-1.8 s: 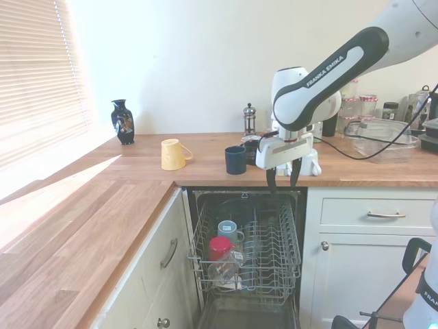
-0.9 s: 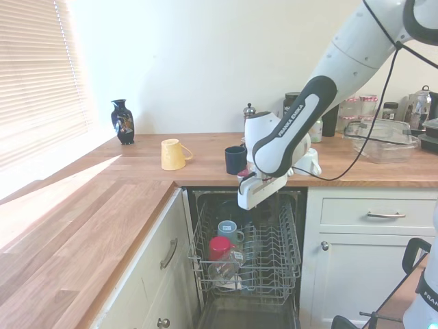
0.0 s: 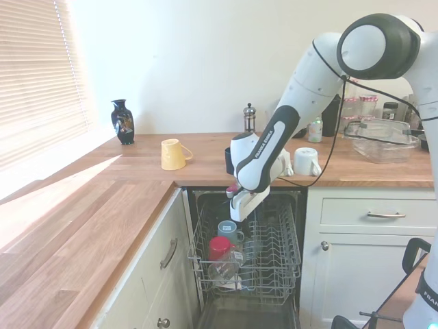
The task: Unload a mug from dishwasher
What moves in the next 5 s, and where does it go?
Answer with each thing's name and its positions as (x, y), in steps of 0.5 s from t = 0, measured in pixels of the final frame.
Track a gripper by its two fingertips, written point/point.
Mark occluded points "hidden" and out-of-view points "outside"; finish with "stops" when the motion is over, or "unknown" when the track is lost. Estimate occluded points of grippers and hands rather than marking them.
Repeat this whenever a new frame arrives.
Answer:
gripper: (260, 224)/(249, 237) (255, 231)/(245, 245) (250, 237)/(242, 252) (247, 240)/(238, 256) (247, 245)/(239, 260) (237, 248)/(230, 263) (232, 250)/(226, 265) (234, 254)/(228, 269) (232, 254)/(227, 267) (233, 257)/(231, 263) (232, 260)/(231, 261)

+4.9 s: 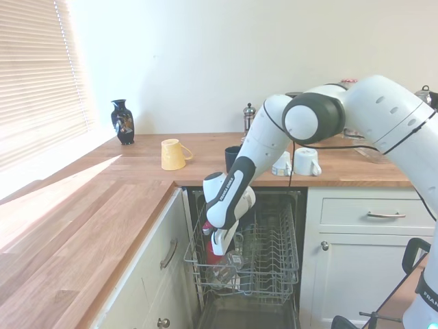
red mug: (218, 252) (219, 245) (219, 239) (220, 232) (217, 206) (213, 182) (210, 168) (209, 165) stops
gripper: (232, 259)/(231, 262) (231, 258)/(230, 259) (231, 249)/(231, 250) (234, 236)/(233, 237) (232, 212)/(232, 213) (226, 186)/(226, 187) (225, 171)/(225, 172) (222, 171)/(221, 171) stops

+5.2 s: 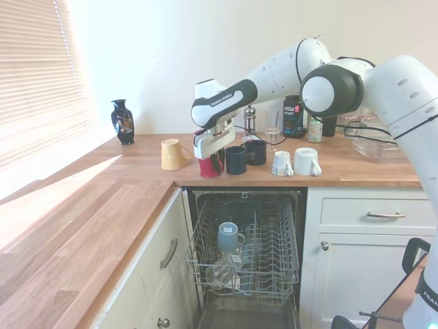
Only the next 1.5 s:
gripper: (221, 171)/(220, 171) (219, 162)/(212, 166) (216, 136)/(202, 145) (226, 134)/(209, 142)

